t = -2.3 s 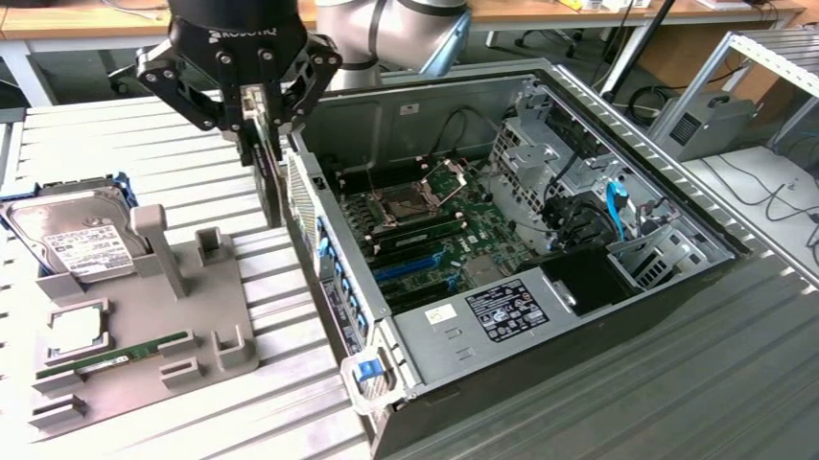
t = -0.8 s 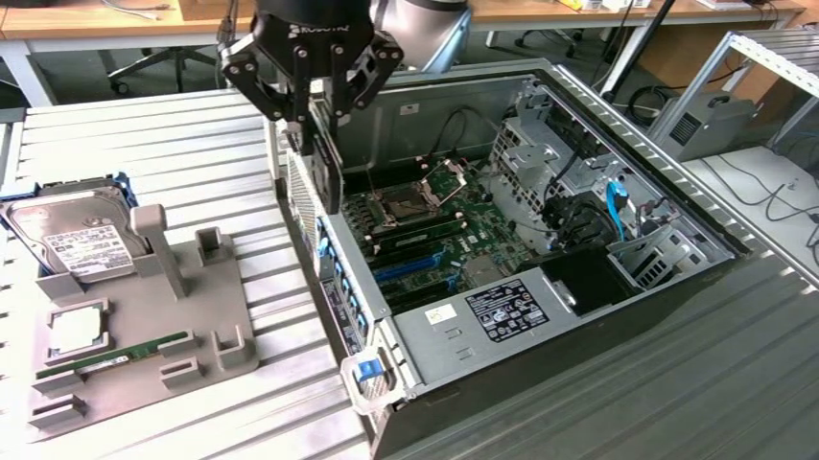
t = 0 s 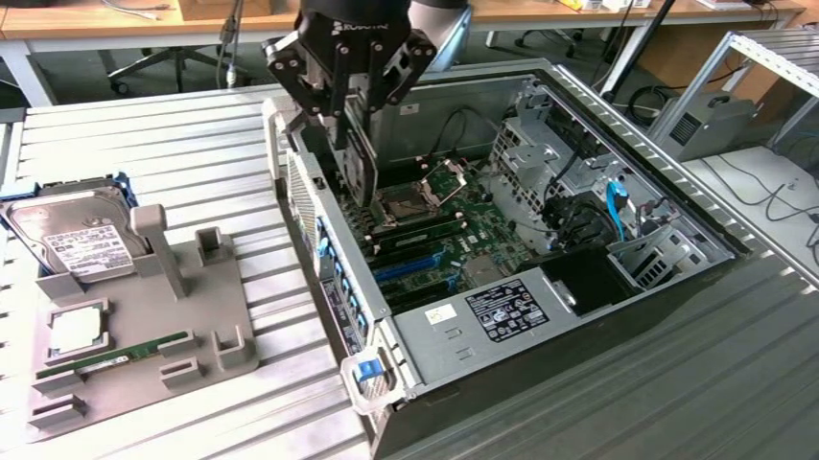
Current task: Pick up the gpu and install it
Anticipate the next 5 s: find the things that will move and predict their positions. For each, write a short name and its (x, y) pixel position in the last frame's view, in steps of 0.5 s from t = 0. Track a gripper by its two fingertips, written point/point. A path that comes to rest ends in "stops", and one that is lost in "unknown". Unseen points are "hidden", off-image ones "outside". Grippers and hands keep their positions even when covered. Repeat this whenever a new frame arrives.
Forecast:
graphics card: (357, 149) (376, 145) (395, 141) (413, 137) (433, 131) (446, 127) (458, 123) (470, 120) (481, 118) (491, 115) (498, 114)
gripper: (360, 136)/(342, 139) (378, 133)/(360, 136) (395, 130)/(378, 133) (417, 126)/(401, 129) (444, 121)/(428, 124) (462, 118)/(447, 120) (472, 116)/(457, 118) (483, 114)/(469, 116) (494, 112)/(480, 114) (504, 110)/(490, 112) (509, 109)/(496, 111)

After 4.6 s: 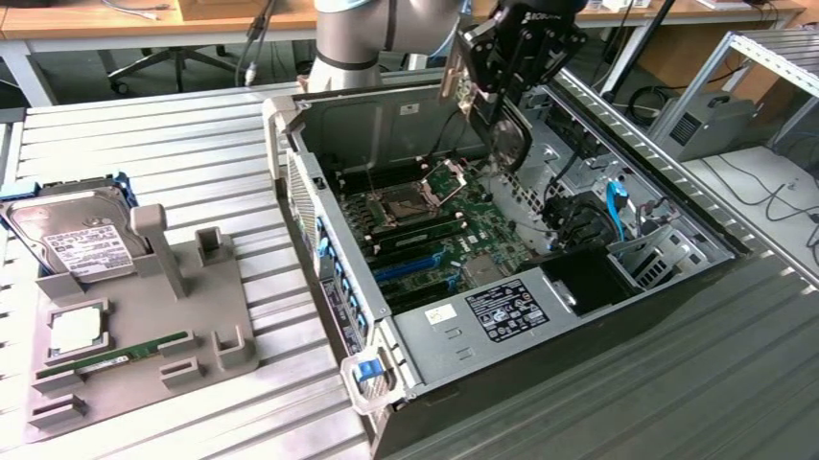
graphics card: (493, 115) (498, 114) (501, 113) (507, 111) (513, 109) (516, 108) (517, 107) (517, 107) (518, 107) (521, 107) (527, 105)
gripper: (505, 110)/(491, 112) (509, 109)/(496, 111) (513, 108)/(499, 111) (519, 107)/(506, 109) (526, 106)/(513, 108) (527, 106)/(514, 108) (530, 105)/(517, 108) (530, 105)/(517, 108) (532, 105)/(519, 107) (534, 105)/(521, 107) (540, 104)/(528, 106)

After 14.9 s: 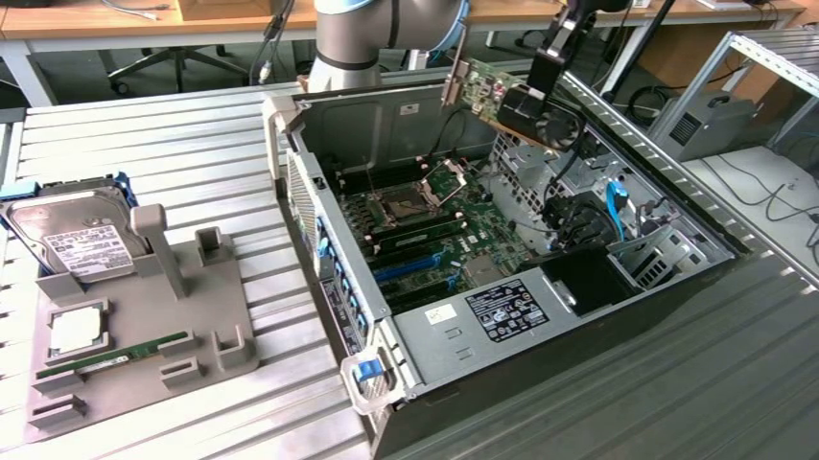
graphics card: (517, 103) (515, 104) (514, 104) (512, 105) (510, 105) (508, 106) (506, 106) (504, 107) stops

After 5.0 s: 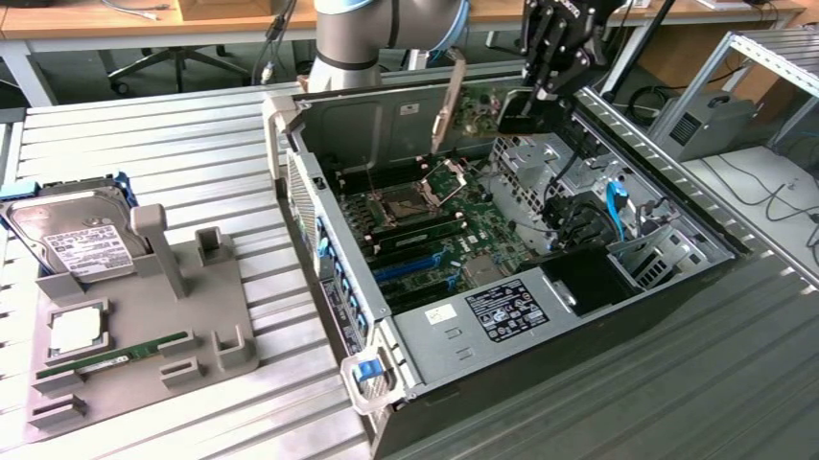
graphics card: (500, 110) (500, 110) (500, 110) (500, 110) (500, 111) (499, 111) (496, 112) (490, 113) (483, 115) (476, 116) (470, 118)
gripper: (527, 97)/(533, 106) (527, 97)/(533, 107) (526, 97)/(533, 107) (526, 97)/(534, 107) (525, 98)/(534, 107) (525, 98)/(533, 107) (521, 97)/(529, 106) (520, 96)/(528, 106) (520, 96)/(528, 106) (520, 96)/(528, 106) (499, 100)/(506, 110)

